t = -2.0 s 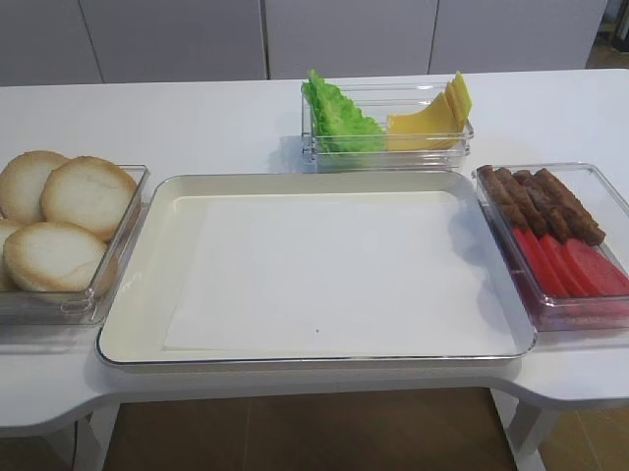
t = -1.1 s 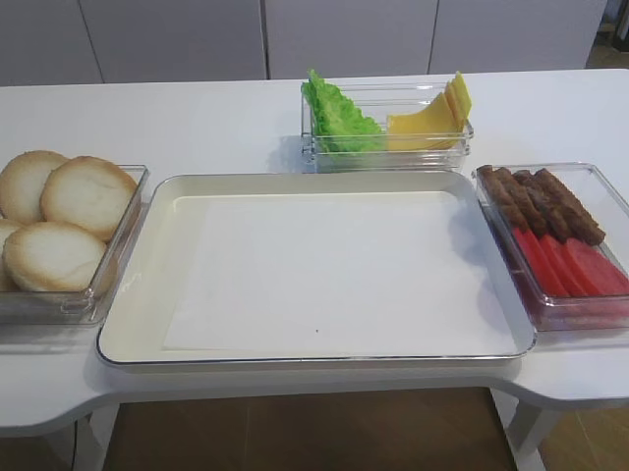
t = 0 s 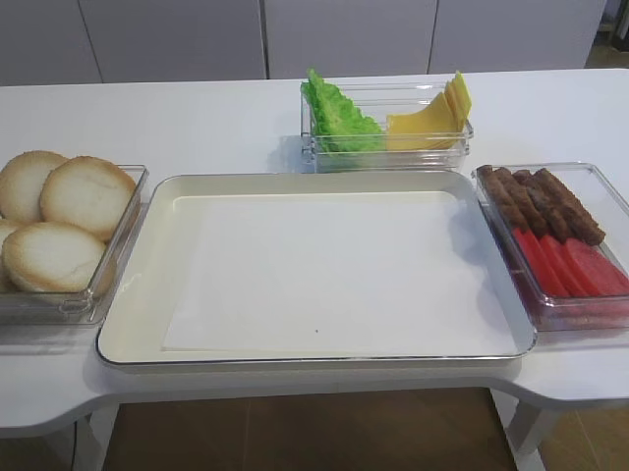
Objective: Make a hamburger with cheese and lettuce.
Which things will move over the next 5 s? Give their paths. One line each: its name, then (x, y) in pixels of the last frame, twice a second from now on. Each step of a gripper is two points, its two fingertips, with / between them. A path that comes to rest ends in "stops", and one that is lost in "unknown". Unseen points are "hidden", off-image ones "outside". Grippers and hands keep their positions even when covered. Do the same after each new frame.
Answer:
toasted bun half: (36, 190) (36, 190) (36, 190) (36, 189) (36, 188) (38, 187) (38, 185) (37, 178) (29, 163) (21, 125) (95, 112)
robot's left gripper: outside outside/(16, 166) outside/(42, 192) (12, 198)/(59, 192) (12, 197)/(48, 189) (32, 199)/(55, 194) (38, 198)/(51, 196) (32, 184)/(44, 182) (11, 166)/(22, 164) outside (50, 114)/(62, 113)

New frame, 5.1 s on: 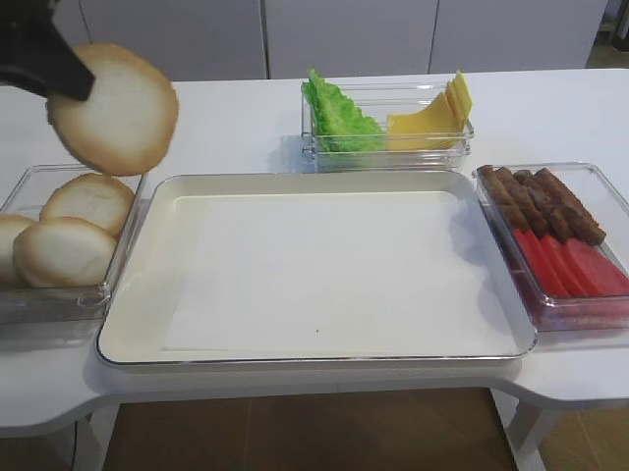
toasted bun half: (113, 109) (260, 183) (326, 218) (340, 229) (337, 238) (334, 244) (331, 249) stops
robot's left gripper: (86, 118)/(97, 116) (236, 185)/(247, 182) (314, 221)/(324, 215) (321, 236)/(330, 231) (321, 245)/(330, 240) (319, 249)/(330, 242) (307, 252)/(342, 234) (302, 247)/(338, 229) (285, 245)/(323, 234) (238, 212)/(281, 209) (144, 192)/(190, 202)

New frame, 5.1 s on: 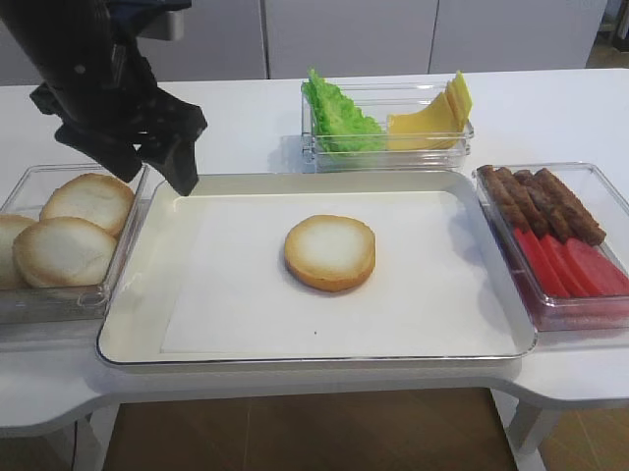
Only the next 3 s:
robot's left gripper: (133, 186)/(180, 197) (51, 145)/(103, 154) outside outside outside outside outside

